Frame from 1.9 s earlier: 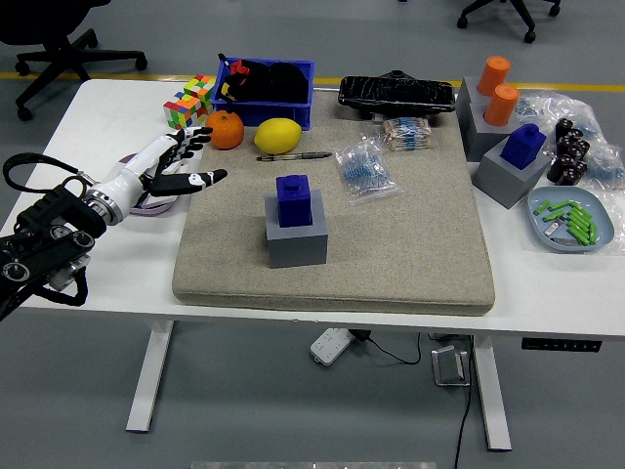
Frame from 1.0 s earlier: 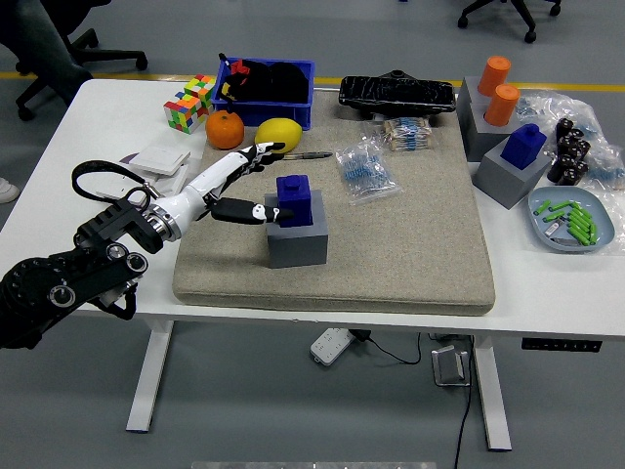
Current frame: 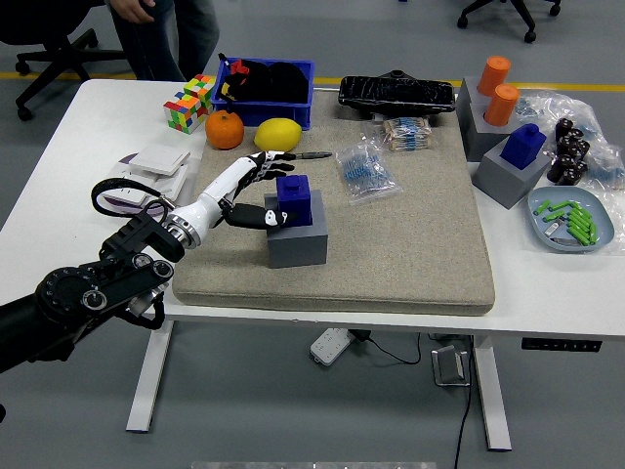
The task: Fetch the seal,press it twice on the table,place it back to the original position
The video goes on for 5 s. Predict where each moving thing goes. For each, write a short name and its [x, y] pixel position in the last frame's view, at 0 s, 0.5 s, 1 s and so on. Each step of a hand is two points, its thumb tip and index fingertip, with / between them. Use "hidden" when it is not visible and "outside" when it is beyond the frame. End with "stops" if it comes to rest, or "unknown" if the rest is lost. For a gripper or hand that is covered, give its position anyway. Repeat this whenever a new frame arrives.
dark blue square seal: [294, 202] [295, 203] [294, 196] [261, 168] [226, 174] [213, 203] [210, 215] [211, 215] [213, 191] [239, 158] [280, 188]
black and white robot hand: [296, 216]/[295, 156] [299, 217]/[298, 171] [299, 207]/[295, 165] [265, 181]/[257, 135] [232, 186]/[223, 145] [219, 214]/[211, 177] [215, 225]/[206, 189] [215, 224]/[206, 190] [218, 203]/[208, 166] [243, 172]/[231, 128] [281, 200]/[277, 157]

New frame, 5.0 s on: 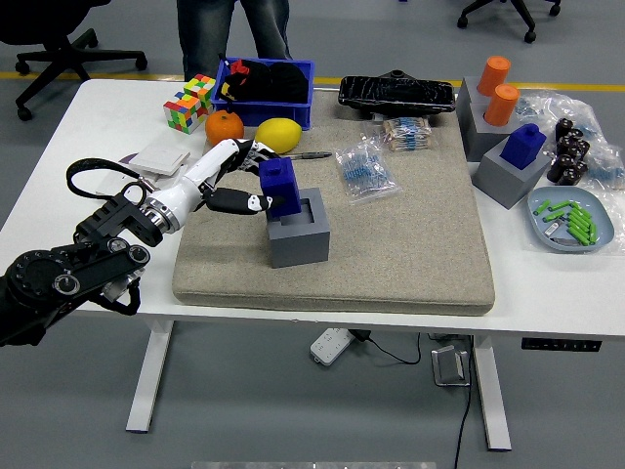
dark blue square seal: [280, 188] [287, 198] [291, 200] [297, 196] [299, 196] [299, 197] [298, 196] [303, 190] [303, 192] [301, 192] [298, 190]
black and white robot hand: [281, 200]/[277, 157] [290, 210]/[287, 169] [296, 213]/[291, 173] [302, 207]/[296, 166] [304, 207]/[297, 167] [304, 207]/[297, 169] [304, 207]/[295, 169] [308, 202]/[298, 163] [309, 203]/[298, 165] [307, 202]/[295, 164] [304, 202]/[292, 162]

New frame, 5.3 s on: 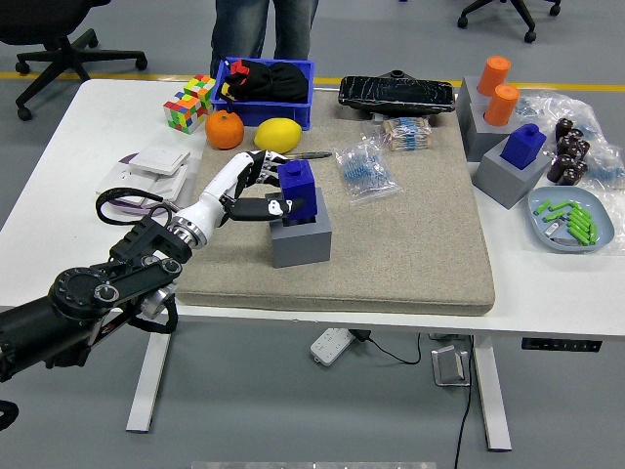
dark blue square seal: [298, 190] [296, 198] stops
black and white robot hand: [303, 203]/[292, 161] [301, 209]/[290, 169] [301, 213]/[291, 174] [300, 217]/[293, 168] [300, 200]/[289, 153] [231, 165]/[205, 120] [129, 141]/[87, 95] [87, 134]/[39, 87] [83, 132]/[35, 87] stops

